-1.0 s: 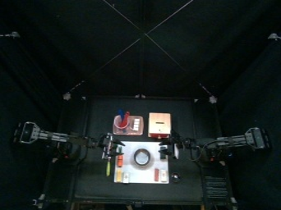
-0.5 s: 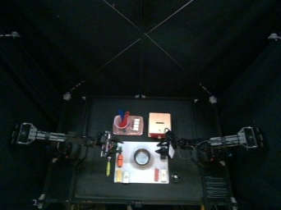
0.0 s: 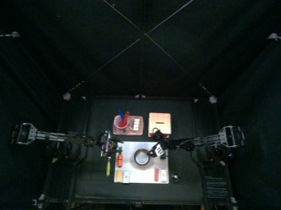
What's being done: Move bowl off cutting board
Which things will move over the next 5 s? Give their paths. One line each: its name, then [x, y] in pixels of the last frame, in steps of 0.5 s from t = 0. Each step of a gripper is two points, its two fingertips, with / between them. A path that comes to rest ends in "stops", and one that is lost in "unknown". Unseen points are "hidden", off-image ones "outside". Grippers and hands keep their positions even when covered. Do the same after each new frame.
metal bowl: [142, 157] [142, 157] [142, 157] [142, 160] [142, 160] [142, 161] [143, 162] [144, 162] [149, 160] [169, 155] [177, 152]
robot's right gripper: [148, 154]/[153, 149] [146, 157]/[151, 152] [146, 156]/[150, 153] [147, 157]/[150, 154] [147, 156]/[150, 153] [146, 157]/[150, 152] [147, 158]/[149, 155] [147, 157]/[149, 156] [154, 153]/[156, 151] [173, 149]/[175, 147] [181, 147]/[183, 145]

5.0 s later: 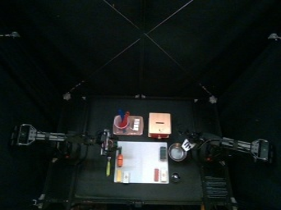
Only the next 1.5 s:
robot's right gripper: [181, 147]/[183, 145] [179, 148]/[184, 143] [178, 145]/[183, 140] [169, 141]/[172, 134]

